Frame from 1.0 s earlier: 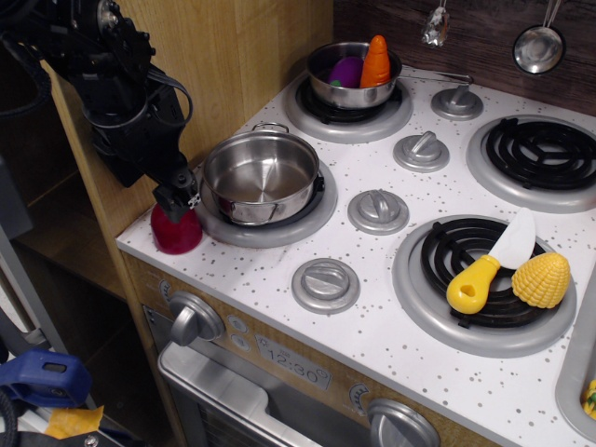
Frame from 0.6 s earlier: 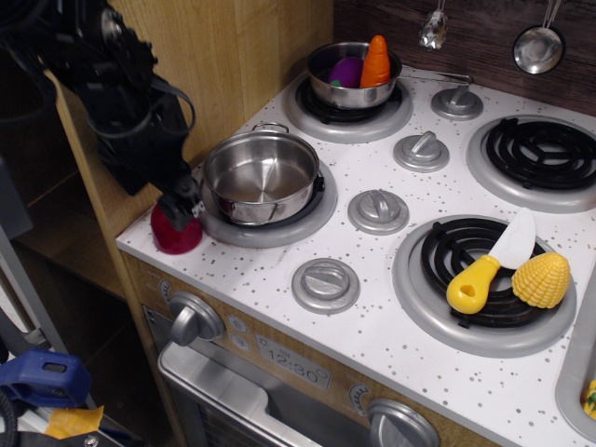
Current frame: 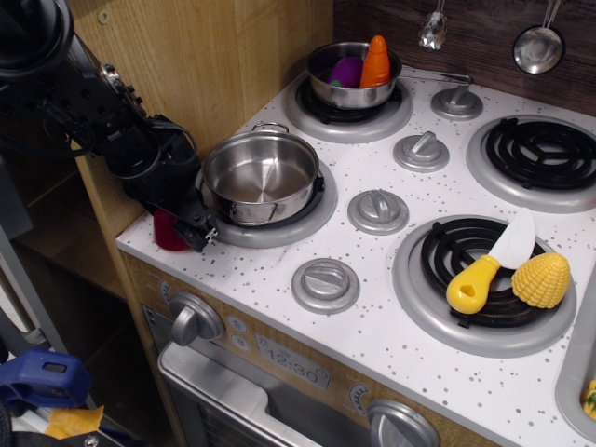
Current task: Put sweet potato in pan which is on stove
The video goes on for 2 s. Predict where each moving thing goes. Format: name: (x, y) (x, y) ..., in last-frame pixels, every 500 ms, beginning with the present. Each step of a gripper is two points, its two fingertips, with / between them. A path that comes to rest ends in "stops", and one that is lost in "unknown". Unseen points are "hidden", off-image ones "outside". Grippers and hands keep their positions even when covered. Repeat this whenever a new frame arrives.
dark red toy sweet potato: (176, 226) (161, 221) (155, 160) (208, 160) (250, 163)
black robot gripper: (200, 250)/(186, 212) (184, 242)/(167, 209) (183, 183)/(162, 150) (234, 183)/(214, 150) (273, 185)/(254, 154)

